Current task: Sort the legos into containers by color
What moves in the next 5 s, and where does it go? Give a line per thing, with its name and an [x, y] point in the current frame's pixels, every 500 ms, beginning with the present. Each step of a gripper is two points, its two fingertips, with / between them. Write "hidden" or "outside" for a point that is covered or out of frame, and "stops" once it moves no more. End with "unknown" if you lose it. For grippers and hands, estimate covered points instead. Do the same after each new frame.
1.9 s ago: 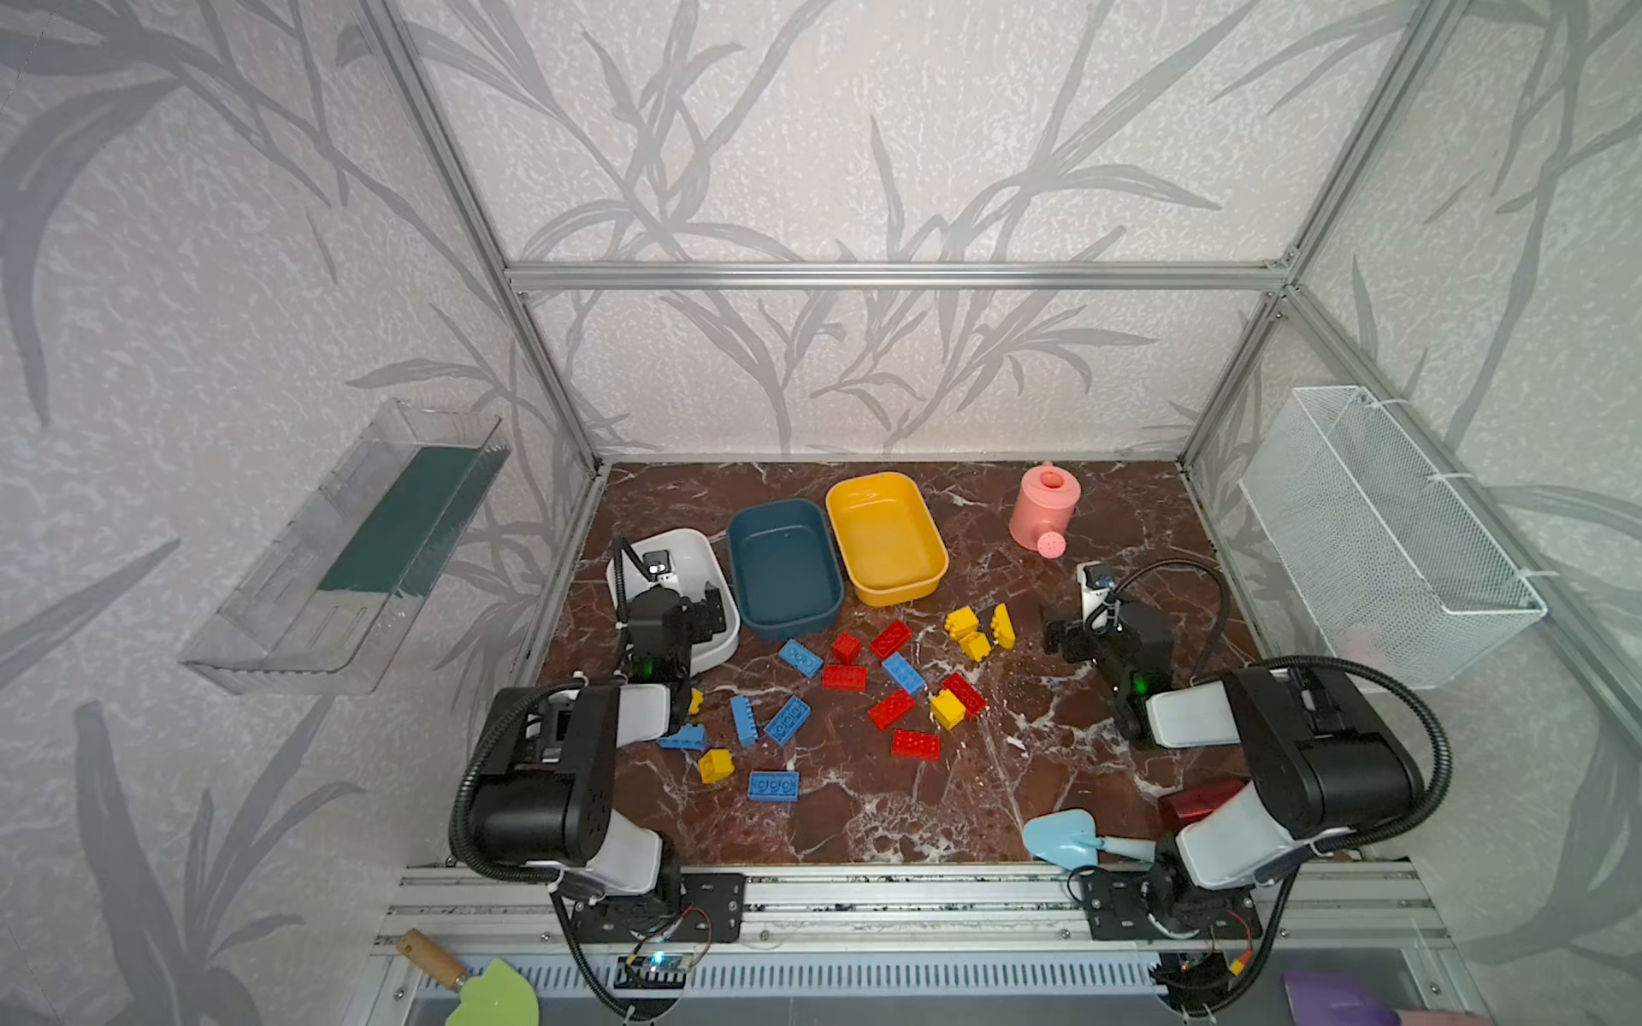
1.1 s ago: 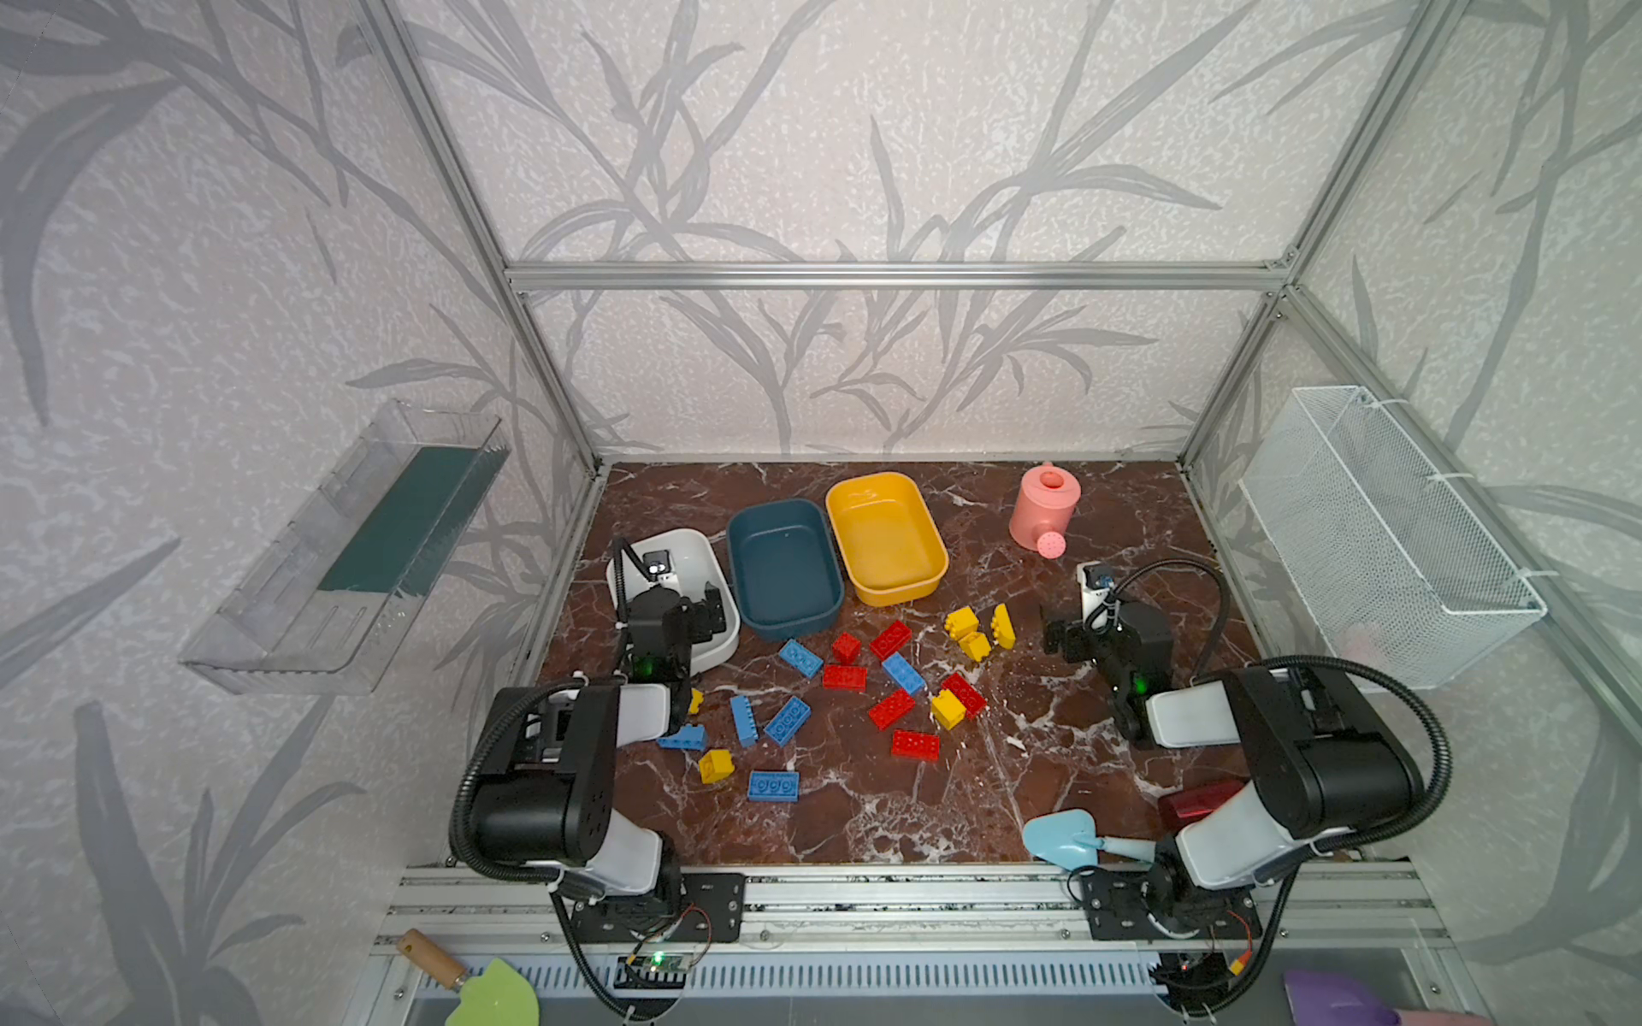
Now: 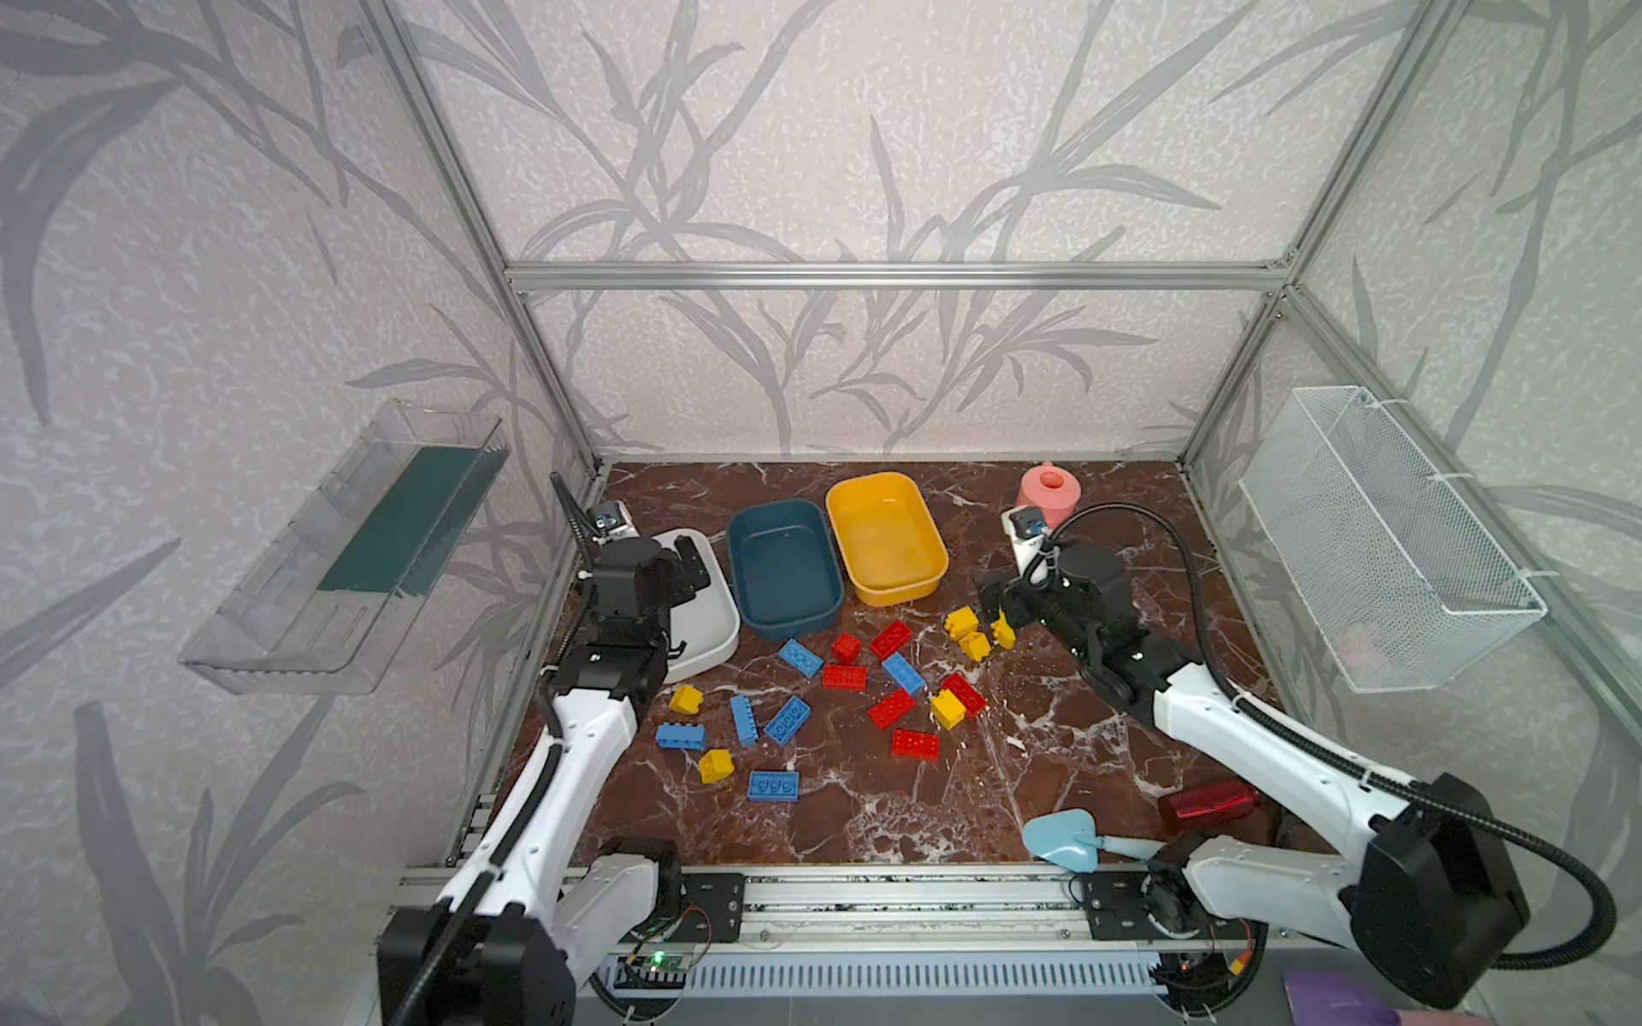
yellow lego brick: [962, 621] hidden hidden hidden hidden hidden hidden hidden hidden [865, 554] [865, 554]
robot's left gripper: [612, 567]/[680, 540] [650, 621]/[717, 598] [677, 645]/[745, 629] [682, 646]/[750, 632] [675, 643]/[744, 629] [671, 640]/[740, 625] [670, 642]/[739, 626] [674, 644]/[743, 629] [665, 666]/[735, 647] [682, 697]/[747, 675] [694, 751]/[755, 730]
robot's right gripper: [973, 568]/[1037, 540] [927, 647]/[975, 615] [930, 621]/[977, 597] [945, 627]/[977, 612] [948, 623]/[972, 611] [924, 563]/[949, 552] [870, 530]/[893, 521] [855, 535]/[877, 527] [852, 534]/[888, 520] [872, 566]/[915, 545] [932, 640]/[976, 624]

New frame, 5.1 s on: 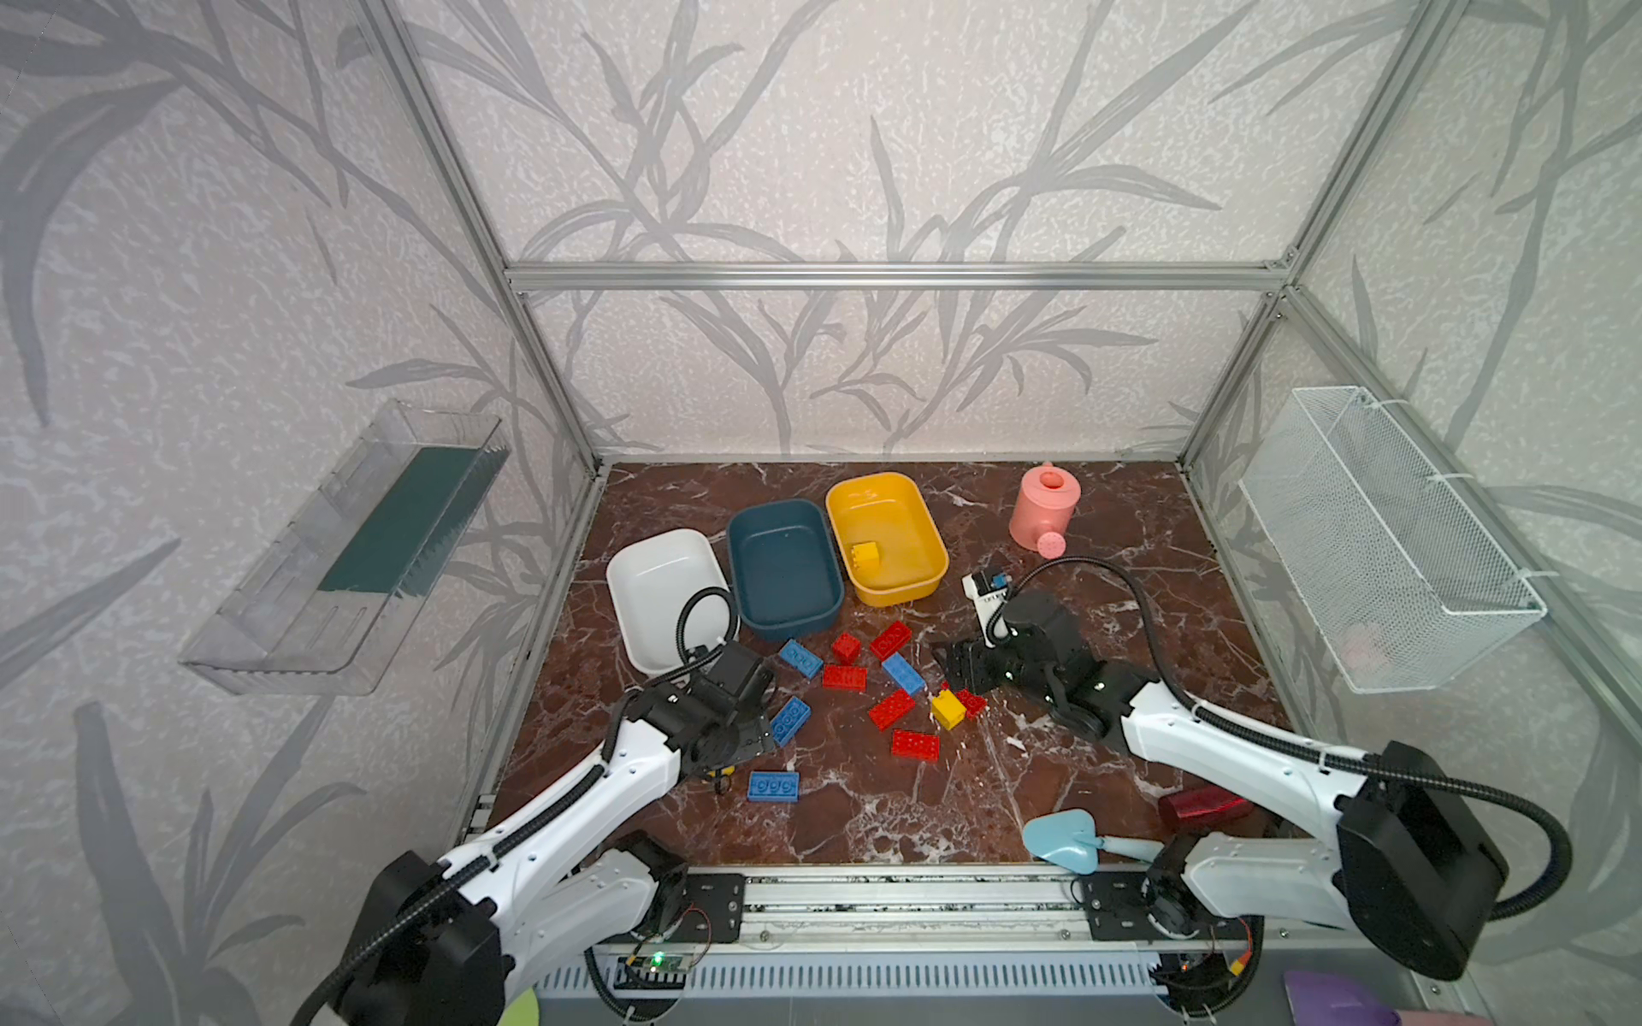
blue lego brick: [772, 785] [772, 785] [772, 785] [772, 785] [772, 785] [773, 785] [777, 781] [785, 764] [788, 756] [779, 763] [777, 764]
robot's left gripper: [696, 753]/[755, 732] [693, 777]/[740, 757] [696, 783]/[735, 767] [707, 767]/[736, 757] [717, 728]/[744, 719] [724, 688]/[768, 676] [705, 782]/[754, 765] [715, 788]/[757, 772] [717, 781]/[766, 759] [695, 789]/[741, 764] [696, 795]/[741, 775]

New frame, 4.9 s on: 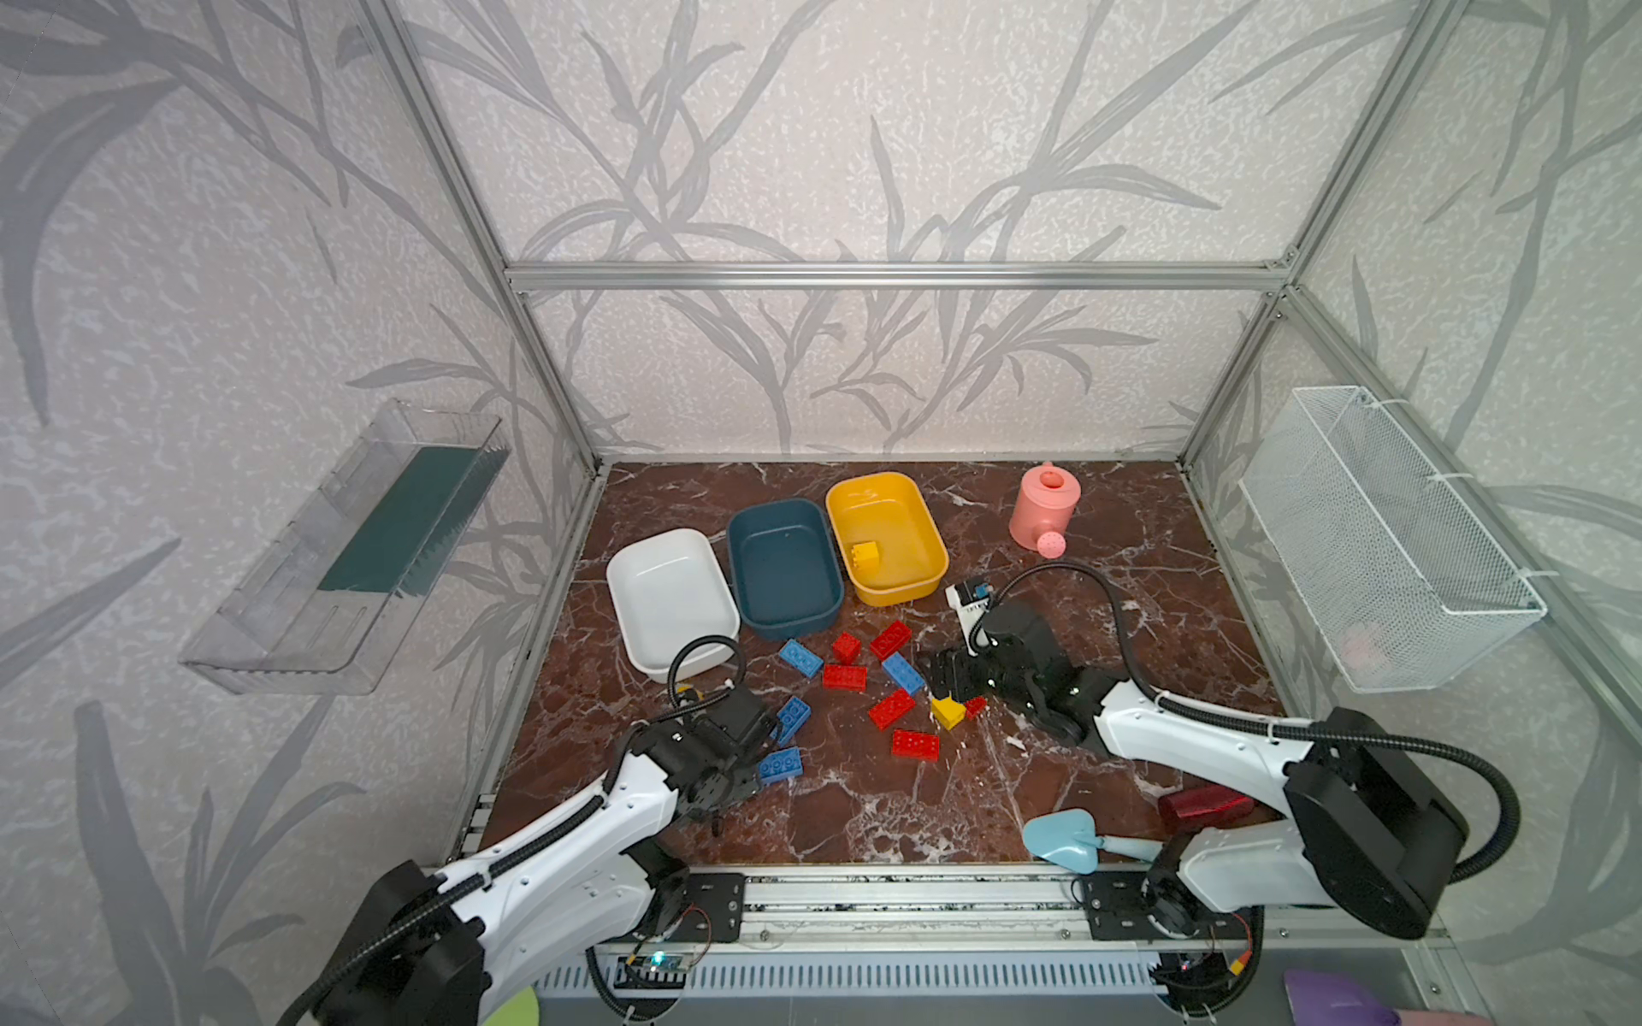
robot's left gripper: [694, 796]/[741, 775] [710, 785]/[741, 772] [723, 749]/[751, 738] [777, 629]/[805, 624] [854, 537]/[878, 534] [867, 548]/[895, 546] [854, 545]/[895, 541] [803, 593]/[849, 587] [762, 683]/[806, 675] stops
robot's right gripper: [916, 656]/[959, 641] [916, 656]/[959, 641] [916, 656]/[959, 641] [915, 654]/[958, 640] [918, 650]/[963, 635] [919, 651]/[965, 637] [920, 656]/[968, 641] [944, 666]/[972, 654] [939, 707]/[962, 691] stops

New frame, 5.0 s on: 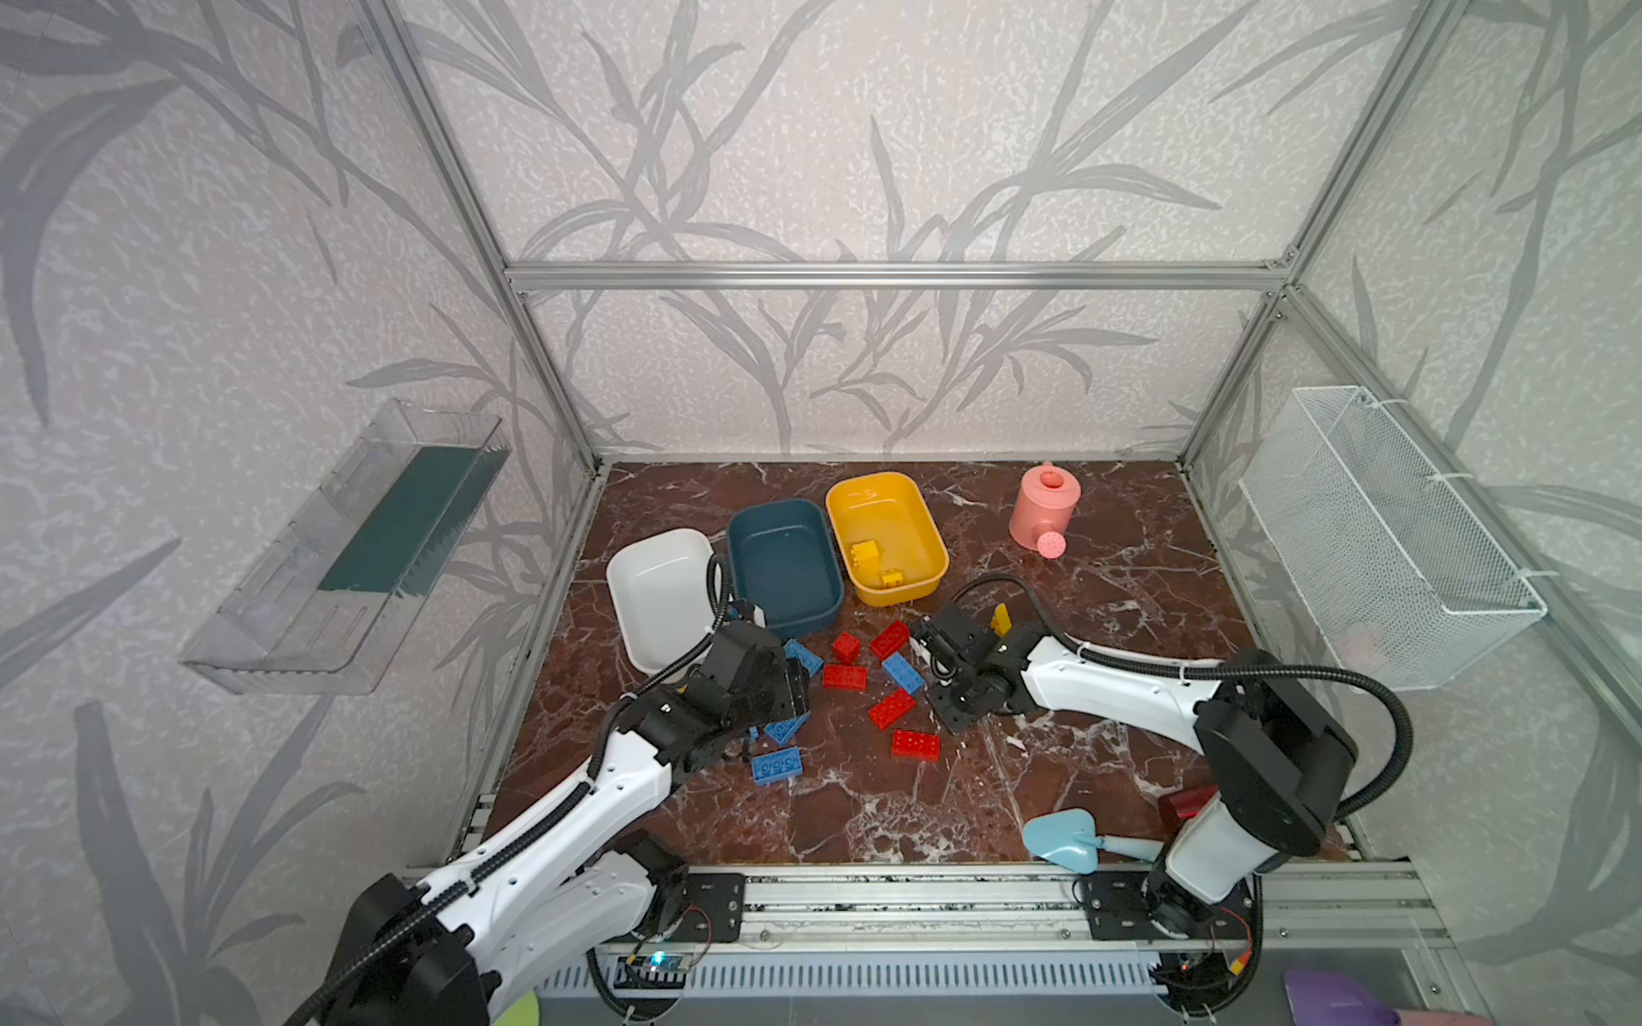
yellow lego brick: hidden hidden hidden [929, 703] hidden hidden hidden hidden hidden hidden [903, 544]
robot's left gripper: [763, 685]/[807, 676] [764, 685]/[807, 677] [765, 688]/[810, 679] [766, 688]/[810, 679] [764, 693]/[807, 683] [757, 693]/[802, 684] [712, 652]/[782, 645] [689, 665]/[763, 662] [685, 668]/[759, 664] [678, 671]/[752, 665] [655, 679]/[726, 659]
robot's right gripper: [941, 711]/[959, 697] [933, 691]/[952, 678] [929, 697]/[960, 676] [925, 702]/[954, 681] [922, 711]/[944, 696] [923, 701]/[942, 688] [907, 631]/[927, 619] [882, 562]/[901, 553] [873, 539]/[891, 533] [866, 541]/[901, 529] [888, 552]/[941, 533]

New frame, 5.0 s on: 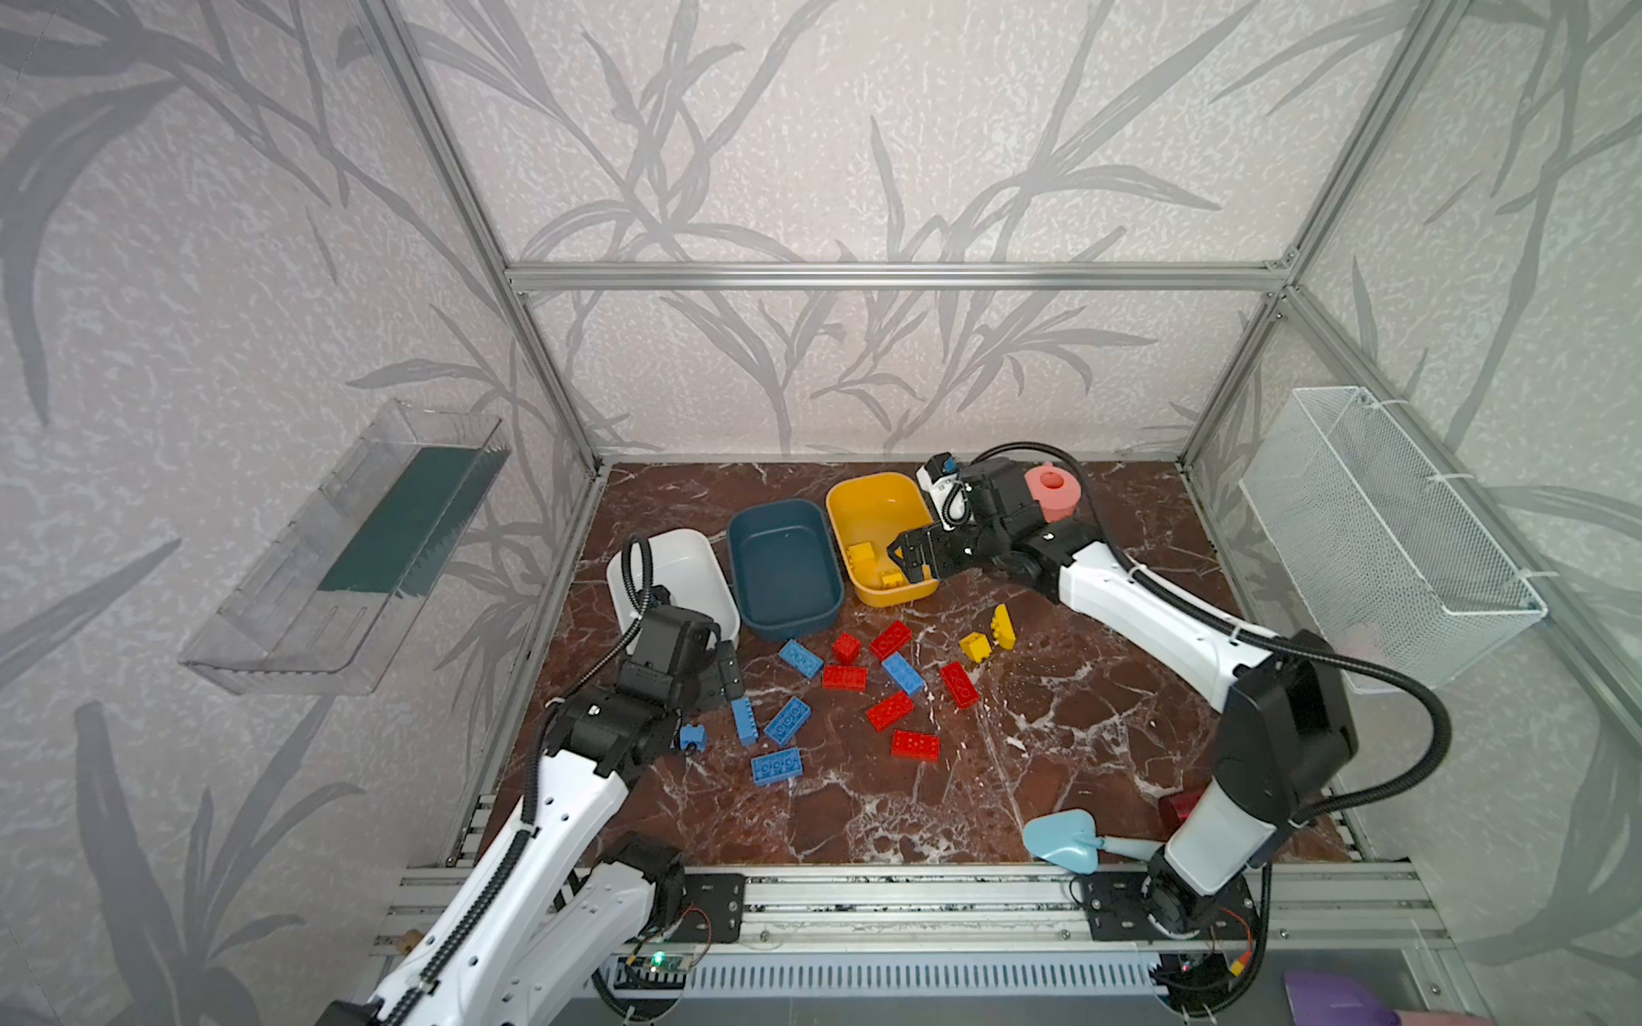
robot's left gripper: [655, 679]/[726, 659] [666, 703]/[726, 678] [673, 717]/[726, 695] [662, 714]/[713, 691] [665, 710]/[708, 689] [671, 708]/[703, 693] [675, 698]/[697, 687] [696, 688]/[720, 677] [771, 600]/[795, 593] [865, 532]/[885, 528] [879, 530]/[903, 527]
robot's right gripper: [888, 552]/[941, 533] [933, 661]/[985, 636] [936, 659]/[986, 636] [931, 661]/[980, 640] stops

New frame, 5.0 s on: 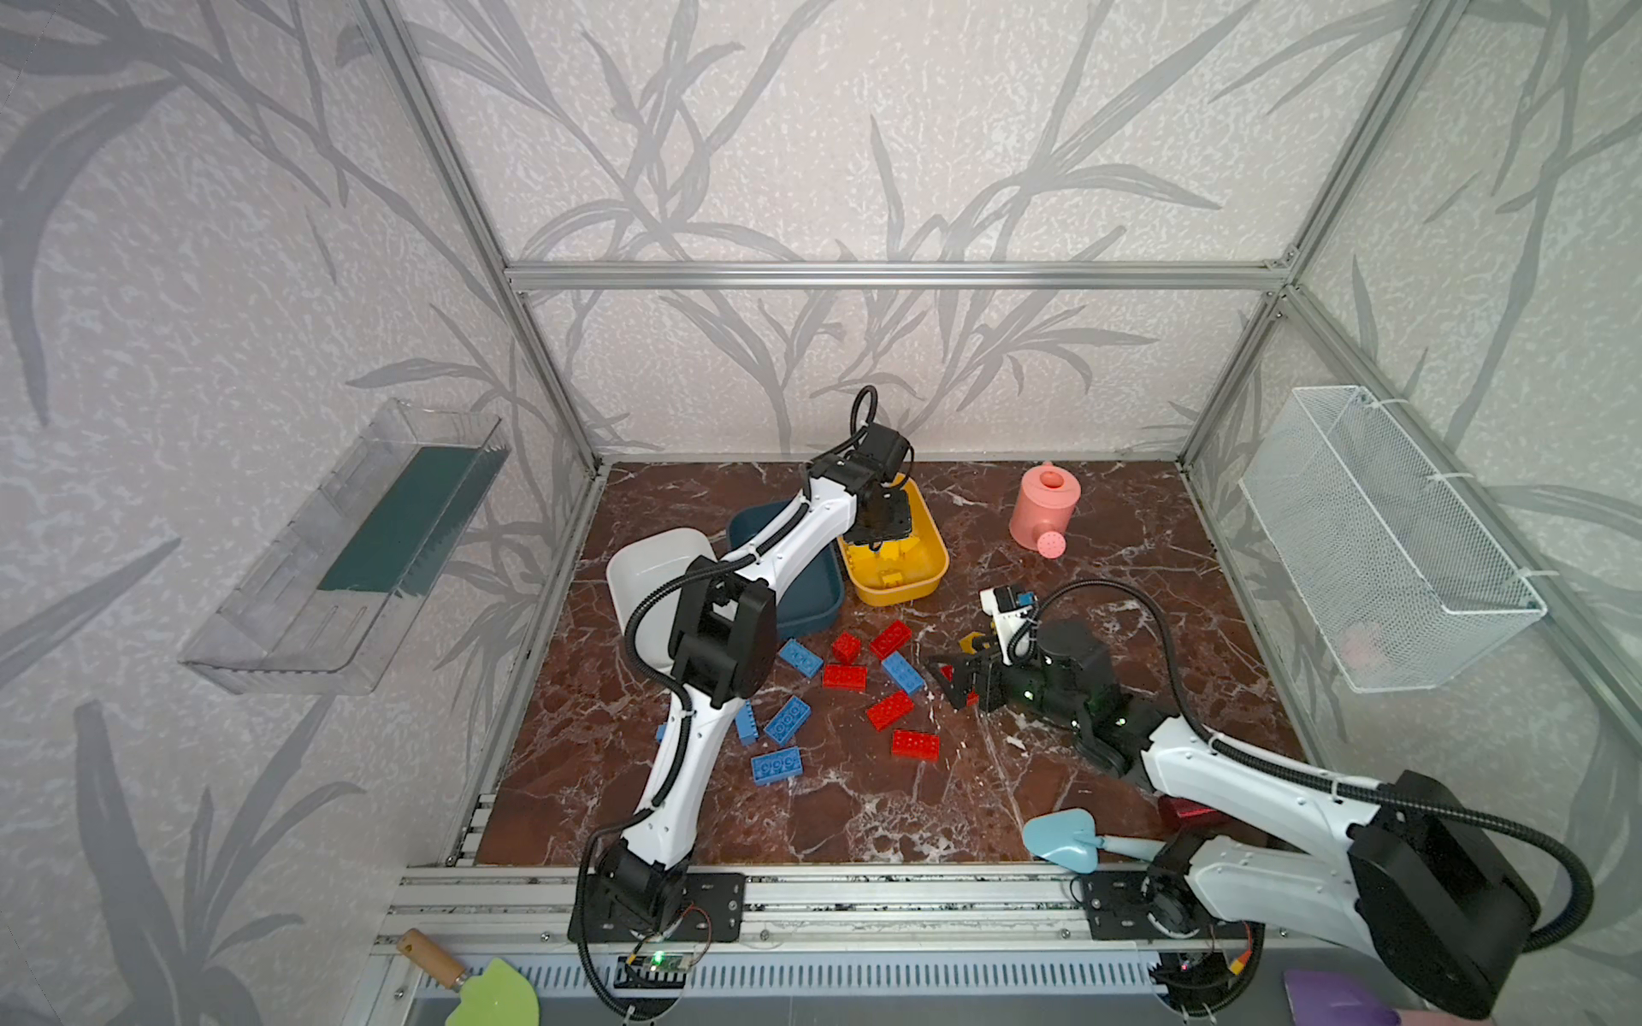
yellow sloped lego brick: hidden hidden [1003, 626] [1003, 626] [1003, 626] [1003, 626] hidden hidden hidden hidden [885, 557]
robot's left gripper: [879, 530]/[903, 527] [869, 530]/[904, 525] [810, 541]/[855, 534] [734, 612]/[787, 603] [716, 656]/[769, 651] [716, 656]/[769, 652] [718, 657]/[771, 653] [719, 658]/[772, 654] [719, 658]/[772, 654] [721, 658]/[773, 654] [732, 662]/[784, 661]
robot's right gripper: [926, 660]/[972, 642] [928, 664]/[975, 646] [944, 653]/[994, 641] [976, 648]/[1036, 639] [983, 637]/[1019, 630] [987, 621]/[1015, 617] [993, 631]/[1008, 628] [976, 596]/[991, 593] [898, 531]/[911, 527] [865, 530]/[878, 528] [854, 529]/[888, 523]

